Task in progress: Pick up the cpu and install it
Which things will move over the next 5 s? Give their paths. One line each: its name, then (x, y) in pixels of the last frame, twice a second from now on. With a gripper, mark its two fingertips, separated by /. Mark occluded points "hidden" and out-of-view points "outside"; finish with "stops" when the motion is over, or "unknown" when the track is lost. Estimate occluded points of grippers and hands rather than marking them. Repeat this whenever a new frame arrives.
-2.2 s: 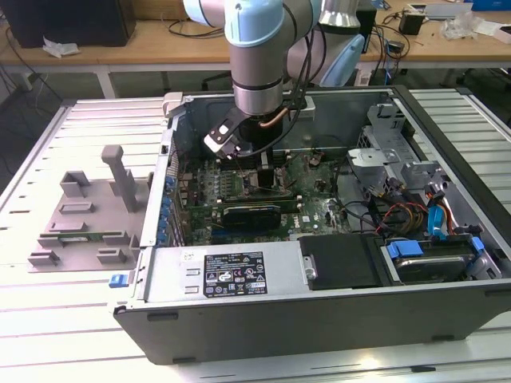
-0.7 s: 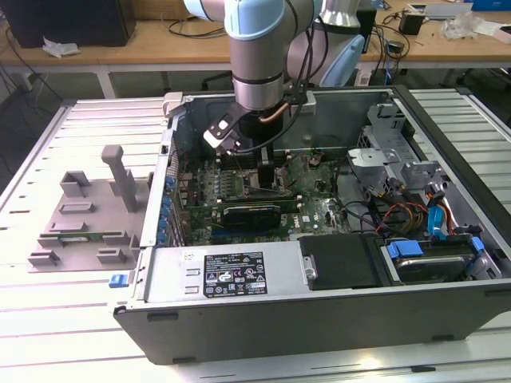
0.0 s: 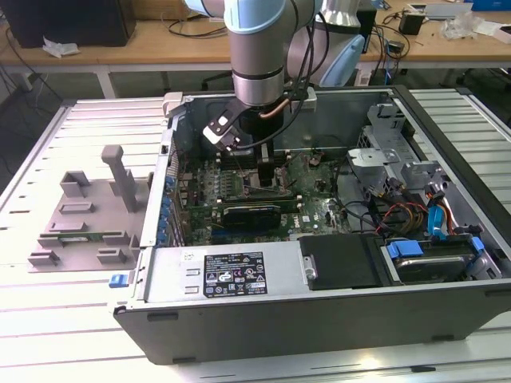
gripper: (266, 186)/(263, 168) (265, 182)/(264, 174) (265, 178)/(265, 178) (265, 179)/(265, 179) (264, 181)/(264, 181) (264, 181)/(264, 181) (264, 182)/(264, 181) (264, 182)/(264, 182) (265, 181)/(265, 181) (265, 173)/(265, 173) (266, 161)/(266, 161)

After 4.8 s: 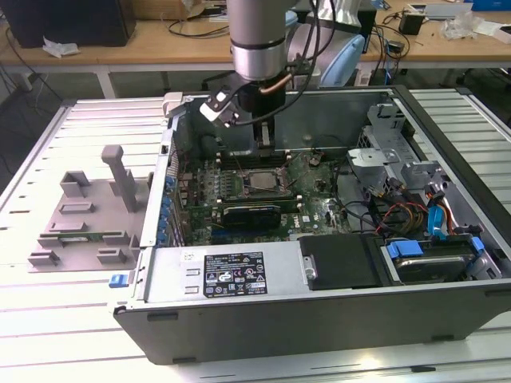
gripper: (265, 167)/(265, 166) (266, 157)/(266, 157) (266, 157)/(266, 156) (266, 157)/(266, 156) (266, 157)/(266, 156) (272, 156)/(272, 156) (291, 156)/(291, 156) (306, 156)/(306, 156) (313, 156)/(313, 156) (317, 159)/(317, 159) (316, 166)/(316, 166)

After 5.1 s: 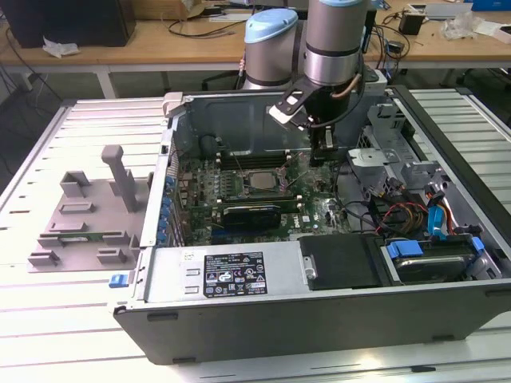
metal CPU socket load plate: (293, 170) (293, 170) (293, 170) (290, 169) (287, 168) (283, 168) (277, 171) (272, 175) (266, 178) stops
gripper: (316, 166)/(316, 166) (314, 167)/(314, 166) (313, 167)/(313, 166) (309, 166)/(309, 166) (304, 165)/(303, 165) (299, 164)/(299, 164) (294, 164)/(294, 164) (289, 164)/(289, 164) stops

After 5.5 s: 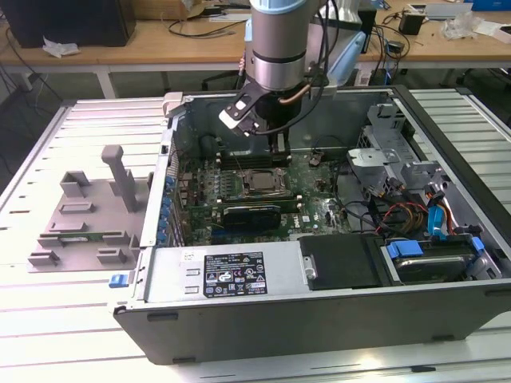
gripper: (278, 166)/(278, 166) (271, 168)/(271, 168) (269, 171)/(269, 171) (268, 176)/(268, 176) stops

